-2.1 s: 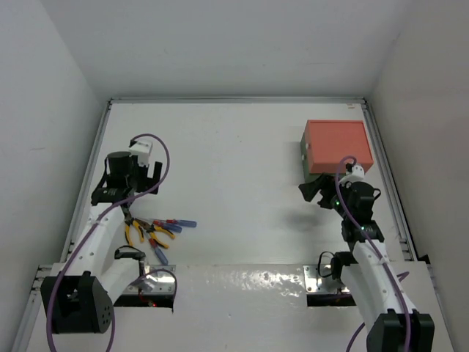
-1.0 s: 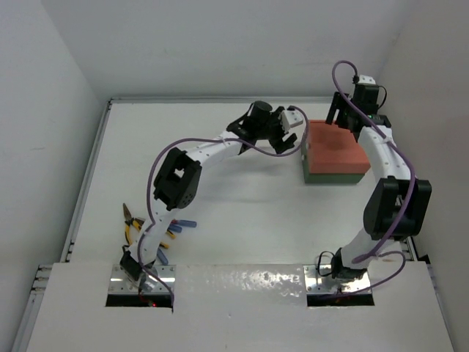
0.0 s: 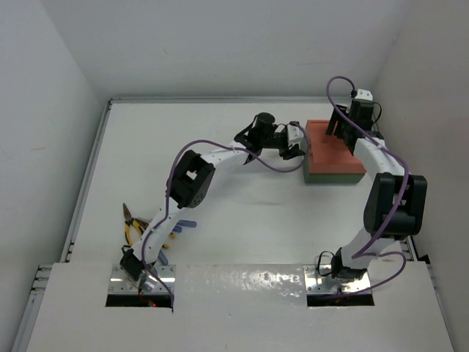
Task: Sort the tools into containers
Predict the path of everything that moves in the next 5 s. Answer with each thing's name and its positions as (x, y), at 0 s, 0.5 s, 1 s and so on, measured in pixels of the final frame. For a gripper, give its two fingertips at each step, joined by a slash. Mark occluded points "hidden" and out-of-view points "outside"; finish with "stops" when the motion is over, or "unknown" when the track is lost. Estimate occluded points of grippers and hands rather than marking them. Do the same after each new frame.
orange drawer: (334, 149) (335, 150) (336, 150) (334, 150) (322, 150) (320, 150) (320, 150) (319, 150) (315, 150) stops
robot's left gripper: (304, 141)/(305, 152) (308, 145)/(309, 153) (309, 147)/(310, 150) (306, 147)/(306, 150) (274, 150)/(274, 150) (277, 134)/(280, 151) (292, 113)/(301, 134) (290, 123)/(303, 139) (283, 125)/(295, 137) (290, 106)/(306, 123) (175, 85)/(195, 99)

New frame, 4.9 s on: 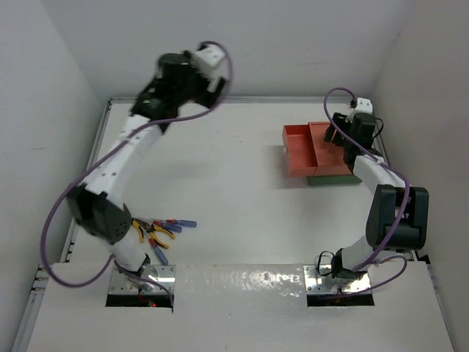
blue and red screwdriver: (177, 222) (177, 222) (177, 222) (177, 222) (187, 199) (217, 156) (263, 128) (302, 133) (300, 137) (298, 142) (299, 147)
robot's left gripper: (202, 77)/(222, 93) (171, 193)/(175, 208) (182, 202)/(182, 220) (190, 212)/(188, 226) (198, 202)/(198, 204) (230, 135)/(231, 136) (262, 105)/(264, 105) (302, 113)/(304, 113) (303, 119)/(305, 119) (301, 126)/(304, 126) (300, 122)/(307, 124)
robot's right gripper: (328, 131)/(344, 134) (322, 142)/(340, 143) (314, 148)/(333, 147) (314, 146)/(332, 145) (314, 146)/(332, 145) (316, 144)/(335, 145) (321, 142)/(339, 144) (325, 140)/(342, 144) stops

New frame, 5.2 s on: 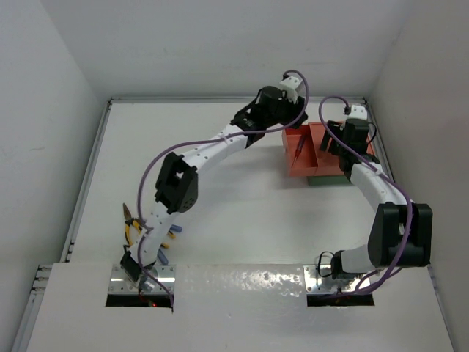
blue and red screwdriver: (163, 225) (163, 225) (163, 225) (163, 225) (163, 224) (173, 203) (219, 148) (289, 124) (304, 143) (308, 151) (316, 158)
robot's left gripper: (297, 110)/(305, 114) (183, 160)/(184, 177) (175, 211)/(171, 227) (181, 216)/(178, 230) (180, 221)/(179, 227) (186, 210)/(185, 213) (227, 125)/(229, 127) (304, 105)/(305, 106) (308, 120)/(309, 121) (304, 121)/(312, 126) (235, 114)/(239, 135)

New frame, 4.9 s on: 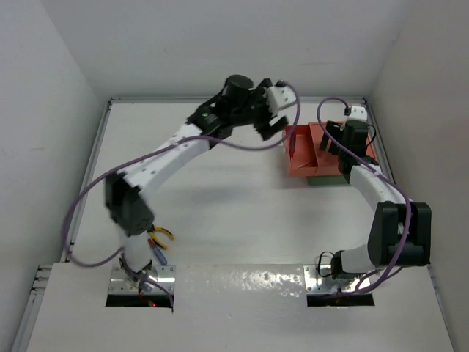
blue and red screwdriver: (156, 249) (156, 249) (156, 249) (156, 249) (154, 249) (150, 247) (159, 237) (196, 208) (210, 208) stops
yellow-handled long-nose pliers: (155, 232) (155, 232) (155, 232) (155, 232) (155, 233) (155, 233) (161, 225) (194, 195) (202, 192) stops
yellow-handled pliers: hidden (132, 225) (132, 225) (132, 225) (132, 225) (130, 227) (122, 232) (122, 232) (122, 232) hidden hidden
robot's left gripper: (273, 103)/(282, 124) (161, 210)/(157, 219) (159, 231)/(153, 239) (161, 240)/(158, 243) (159, 244)/(152, 251) (152, 238)/(145, 245) (161, 232)/(158, 238) (205, 200)/(204, 207) (223, 196)/(221, 207) (224, 207)/(223, 212) (223, 201)/(222, 208)

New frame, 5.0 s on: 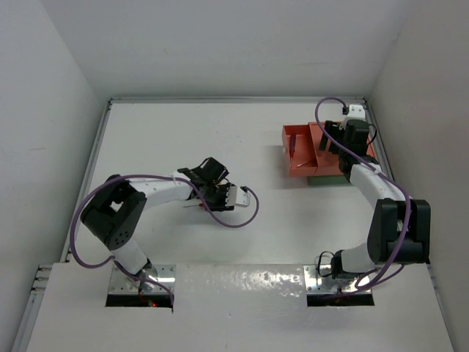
blue and red screwdriver: (208, 205) (208, 205) (207, 206) (207, 205) (207, 205) (207, 207) (207, 207) (206, 209) (212, 202) (249, 171) (300, 128)
robot's left gripper: (223, 202)/(222, 209) (219, 202)/(219, 208) (216, 207)/(216, 212) (218, 194)/(219, 202) (215, 201)/(215, 205) (209, 212)/(209, 217) (220, 196)/(219, 206) (216, 203)/(216, 212) (218, 206)/(218, 206) (260, 150)/(262, 152) (304, 116)/(306, 117)

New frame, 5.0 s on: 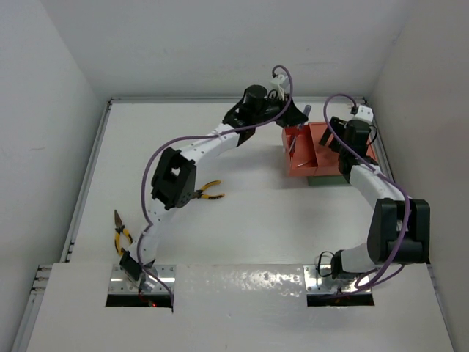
orange and green drawer cabinet: (340, 153) (340, 153) (340, 153) (337, 154) (320, 157) (322, 159) (322, 159) (322, 159) (323, 159) (328, 158) (328, 157)
orange drawer: (312, 150) (312, 150) (312, 150) (309, 150) (288, 149) (285, 148) (285, 148) (289, 149) (307, 151) (328, 155) (328, 154)
blue and red screwdriver: (292, 147) (292, 147) (290, 149) (287, 149) (269, 146) (265, 142) (265, 142) (269, 142) (281, 144) hidden hidden
blue and red screwdriver: (316, 158) (316, 158) (316, 158) (312, 158) (288, 157) (278, 155) (278, 155) (281, 155) (292, 155) hidden hidden
blue and red screwdriver: (300, 128) (306, 135) (298, 150) (295, 150) (274, 148) (270, 144) (270, 144) (273, 144) (284, 146) hidden hidden
robot's left gripper: (304, 116)/(306, 117) (308, 126)/(309, 126) (304, 128)/(311, 130) (277, 95)/(287, 105) (184, 114)/(199, 126) (234, 126)/(243, 136) (244, 113)/(252, 118) (244, 137)/(249, 140) (275, 153)/(278, 157) (299, 161)/(303, 167) (272, 157)/(278, 172)
robot's right gripper: (326, 135)/(345, 141) (327, 135)/(346, 142) (326, 136)/(346, 142) (324, 143)/(345, 147) (296, 147)/(315, 143) (323, 133)/(338, 135) (325, 133)/(338, 134) (325, 132)/(337, 133) (324, 132)/(336, 133) (323, 128)/(335, 129) (320, 131)/(333, 131)

